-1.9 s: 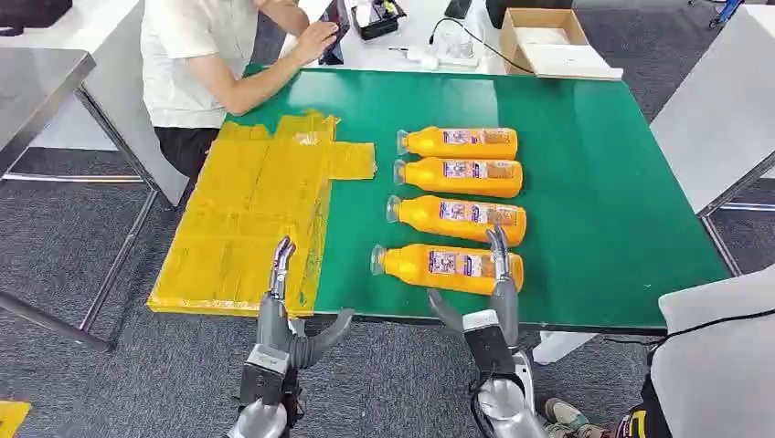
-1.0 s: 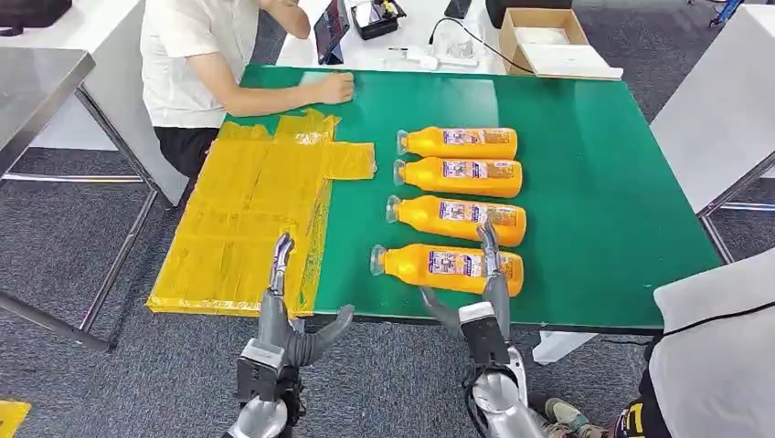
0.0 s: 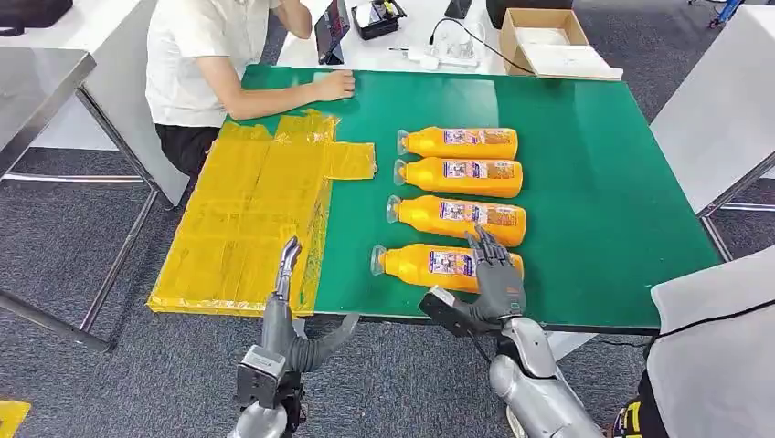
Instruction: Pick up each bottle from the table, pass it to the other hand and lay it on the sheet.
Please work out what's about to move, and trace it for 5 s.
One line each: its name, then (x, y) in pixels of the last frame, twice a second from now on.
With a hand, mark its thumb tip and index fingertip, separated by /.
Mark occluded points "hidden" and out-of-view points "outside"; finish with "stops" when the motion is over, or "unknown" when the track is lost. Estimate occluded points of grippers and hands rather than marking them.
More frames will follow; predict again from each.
orange detergent bottle: (451, 267) (451, 267) (451, 265) (451, 258) (444, 258) (438, 258) (430, 258) (394, 269) (344, 284) (335, 282) (325, 277)
left robot hand: (356, 315)/(299, 246) (351, 316)/(292, 246) (349, 313)/(291, 243) (354, 307)/(294, 237) (349, 302)/(299, 243) (343, 297)/(303, 248) (348, 302)/(313, 253) (364, 312)/(328, 261) (373, 313)/(330, 262) (368, 301)/(343, 257) (363, 292)/(346, 258)
right robot hand: (437, 296)/(467, 232) (441, 296)/(469, 236) (446, 293)/(469, 236) (458, 284)/(469, 238) (454, 289)/(466, 243) (451, 294)/(464, 248) (442, 297)/(455, 251) (408, 307)/(419, 257) (369, 327)/(372, 267) (363, 328)/(364, 265) (356, 329)/(348, 259)

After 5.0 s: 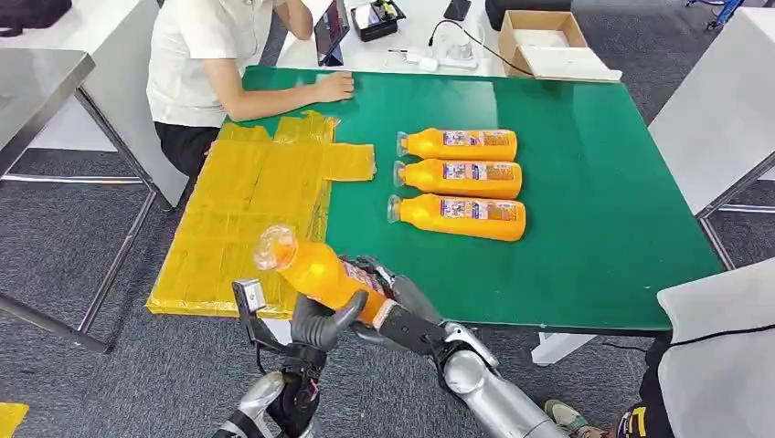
orange detergent bottle: (325, 277) (291, 267) (275, 253) (278, 250) (281, 248) (283, 247) (284, 247) (285, 247) (285, 247) (274, 212) (292, 147)
orange detergent bottle: (460, 218) (460, 218) (460, 218) (460, 218) (460, 218) (460, 218) (460, 218) (466, 229) (469, 267) (467, 260) (467, 259)
left robot hand: (363, 292)/(346, 258) (325, 275)/(298, 252) (297, 276)/(260, 231) (294, 275)/(278, 226) (292, 274)/(295, 221) (303, 271)/(306, 210) (314, 248)/(280, 191) (260, 240)/(207, 189) (249, 252)/(185, 196) (262, 266)/(196, 208) (264, 271)/(200, 214)
right robot hand: (356, 329)/(348, 259) (348, 347)/(354, 267) (357, 347)/(343, 273) (353, 347)/(336, 272) (349, 346)/(329, 271) (348, 351)/(329, 275) (367, 362)/(348, 280) (367, 358)/(387, 273) (420, 319)/(436, 247) (455, 288)/(480, 219) (467, 288)/(490, 226)
seated person's left-side hand: (344, 74)/(352, 77) (344, 74)/(352, 77) (345, 74)/(354, 77) (346, 74)/(354, 77) (346, 74)/(355, 77) (350, 77)/(359, 81) (368, 90)/(378, 98) (412, 206)/(420, 226) (408, 235)/(420, 252) (339, 203)/(350, 224) (349, 134)/(361, 150)
operator's hand with red bracelet: outside (714, 185)/(682, 232) (653, 127)/(631, 138) (659, 123)/(638, 135) (665, 118)/(645, 132) (710, 87)/(689, 99) outside outside (771, 77)/(734, 54) (770, 73)/(745, 48) outside

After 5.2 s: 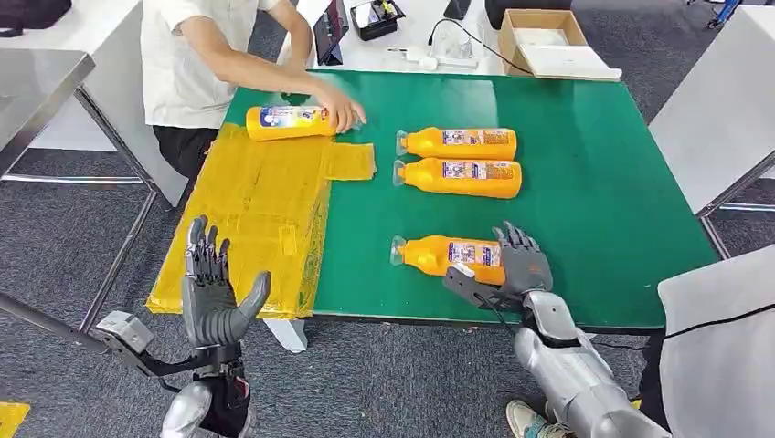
orange detergent bottle: (467, 259) (467, 259) (467, 252) (452, 249) (418, 254) (378, 260) (348, 268) (320, 273) (299, 265) (277, 258) (261, 251)
left robot hand: (265, 273)/(202, 217) (268, 273)/(206, 218) (274, 270)/(214, 214) (281, 270)/(226, 217) (305, 286)/(259, 232) (338, 308)/(301, 250) (358, 314)/(317, 252) (350, 295)/(317, 235) (333, 284)/(299, 234) (315, 273)/(281, 234) (298, 265)/(266, 231)
right robot hand: (472, 288)/(494, 229) (476, 288)/(500, 229) (480, 284)/(498, 234) (471, 288)/(484, 240) (440, 299)/(451, 246) (403, 310)/(412, 251) (376, 316)/(384, 254) (360, 327)/(361, 260) (359, 340)/(361, 266) (358, 353)/(361, 272) (359, 362)/(359, 277)
seated person's left-side hand: (352, 106)/(366, 121) (329, 141)/(336, 155) (316, 169)/(320, 180) (318, 171)/(321, 182) (319, 169)/(322, 179) (320, 166)/(323, 177) stops
seated person's right-side hand: (281, 83)/(288, 94) (281, 83)/(289, 94) (278, 83)/(287, 94) (222, 113)/(227, 126) (190, 129)/(194, 143) (197, 125)/(201, 139) stops
operator's hand with red bracelet: outside (764, 93)/(757, 67) (758, 96)/(748, 71) outside outside outside outside outside outside outside (663, 141)/(634, 174)

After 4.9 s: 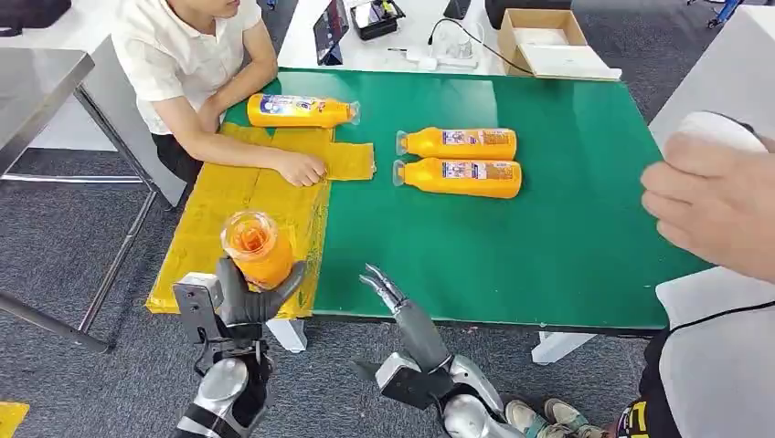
orange detergent bottle: (260, 252) (261, 248) (267, 248) (274, 249) (277, 249) (277, 249) (277, 249) (281, 207) (290, 140) stops
orange detergent bottle: (461, 178) (461, 178) (461, 178) (461, 178) (462, 178) (467, 231) (471, 270) (471, 271) (472, 267) (472, 261) (470, 259)
left robot hand: (302, 264)/(266, 233) (282, 270)/(266, 223) (279, 273)/(274, 220) (306, 276)/(304, 217) (321, 254)/(292, 194) (285, 239)/(225, 195) (270, 263)/(199, 217) (278, 276)/(205, 222) (297, 284)/(223, 221) (315, 290)/(246, 222) (323, 291)/(257, 223)
right robot hand: (357, 363)/(361, 277) (366, 357)/(352, 275) (367, 352)/(345, 273) (367, 352)/(345, 272) (372, 353)/(358, 270) (410, 338)/(430, 263) (464, 325)/(500, 259) (485, 319)/(518, 255) (494, 307)/(517, 240) (494, 294)/(512, 227) (490, 290)/(505, 230)
seated person's left-side hand: (321, 162)/(325, 173) (321, 162)/(325, 173) (322, 163)/(325, 174) (323, 163)/(327, 174) (366, 157)/(374, 171) (403, 205)/(412, 222) (375, 242)/(387, 261) (330, 195)/(344, 212) (335, 128)/(349, 144) (340, 145)/(350, 159) (344, 178)/(351, 186)
seated person's right-side hand: (199, 125)/(203, 139) (199, 125)/(203, 139) (200, 126)/(205, 140) (202, 126)/(207, 140) (198, 136)/(203, 152) (193, 142)/(196, 158) (190, 142)/(193, 157) outside outside outside outside
operator's hand with red bracelet: (673, 139)/(643, 177) (620, 148)/(597, 165) (634, 130)/(613, 142) (683, 110)/(663, 120) outside outside outside (753, 63)/(728, 38) (731, 76)/(708, 53) (721, 89)/(701, 65) (714, 95)/(702, 67)

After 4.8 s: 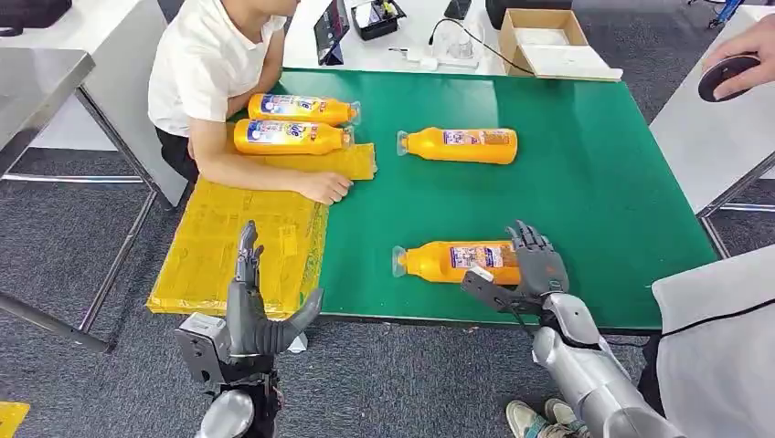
orange detergent bottle: (471, 261) (469, 256) (468, 254) (467, 249) (408, 243) (360, 263) (339, 275) (323, 279) (308, 272) (294, 262) (266, 229)
left robot hand: (320, 290)/(252, 223) (328, 292)/(264, 223) (328, 292)/(265, 222) (332, 293)/(274, 224) (336, 303)/(292, 246) (352, 312)/(307, 253) (355, 309)/(314, 239) (355, 303)/(322, 240) (341, 288)/(311, 241) (324, 272)/(295, 242) (289, 247)/(254, 210)
right robot hand: (490, 292)/(507, 227) (489, 287)/(503, 233) (489, 287)/(503, 235) (490, 282)/(503, 236) (421, 293)/(438, 239) (388, 309)/(397, 250) (370, 322)/(374, 264) (358, 330)/(361, 268) (355, 340)/(352, 269) (353, 350)/(345, 269) (342, 359)/(328, 272)
seated person's left-side hand: (344, 178)/(351, 186) (344, 178)/(351, 186) (344, 178)/(351, 186) (345, 179)/(352, 188) (344, 178)/(351, 186) (344, 178)/(351, 186) (344, 178)/(351, 186) (344, 178)/(351, 186) (344, 178)/(351, 186) (344, 178)/(351, 186) (312, 126)/(320, 133)
operator's hand with red bracelet: (716, 94)/(701, 68) (711, 96)/(704, 67) outside outside outside outside outside outside outside (740, 183)/(689, 240) (674, 161)/(638, 190)

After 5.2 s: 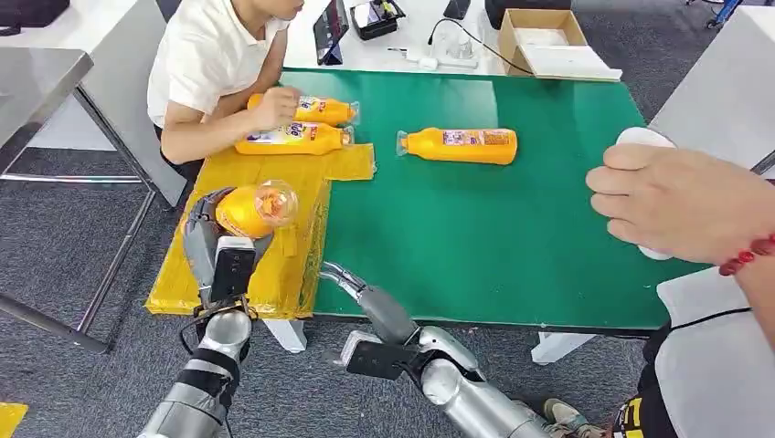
orange detergent bottle: (252, 211) (242, 223) (265, 238) (288, 237) (302, 242) (302, 242) (302, 242) (300, 234) (293, 192) (288, 166) (286, 165)
orange detergent bottle: (460, 145) (460, 145) (460, 145) (460, 145) (460, 145) (462, 160) (468, 228) (466, 257) (462, 254) (460, 249) (460, 242)
left robot hand: (270, 235)/(231, 189) (252, 249)/(247, 196) (277, 264)/(277, 213) (301, 266)/(306, 213) (336, 264)/(317, 193) (304, 241)/(260, 178) (261, 259)/(201, 200) (269, 288)/(194, 223) (292, 286)/(224, 215) (309, 285)/(246, 210) (316, 284)/(256, 210)
right robot hand: (335, 362)/(320, 273) (326, 364)/(314, 276) (320, 370)/(304, 278) (319, 372)/(298, 283) (322, 376)/(301, 288) (337, 378)/(330, 287) (392, 358)/(413, 267) (484, 317)/(513, 248) (480, 294)/(500, 223) (478, 278)/(492, 212) (478, 271)/(492, 221)
seated person's left-side hand: (291, 91)/(299, 97) (256, 79)/(265, 83) (264, 79)/(273, 84) (263, 84)/(273, 92) (299, 90)/(310, 98) (412, 141)/(425, 152) (411, 207)/(421, 225) (398, 220)/(404, 243) (348, 178)/(358, 196) (314, 163)/(327, 177) (307, 189)/(318, 197)
operator's hand with red bracelet: (630, 146)/(604, 157) (618, 145)/(593, 157) (668, 127)/(645, 138) (756, 80)/(736, 90) (753, 73)/(730, 87) outside outside outside outside (734, 98)/(717, 73) outside

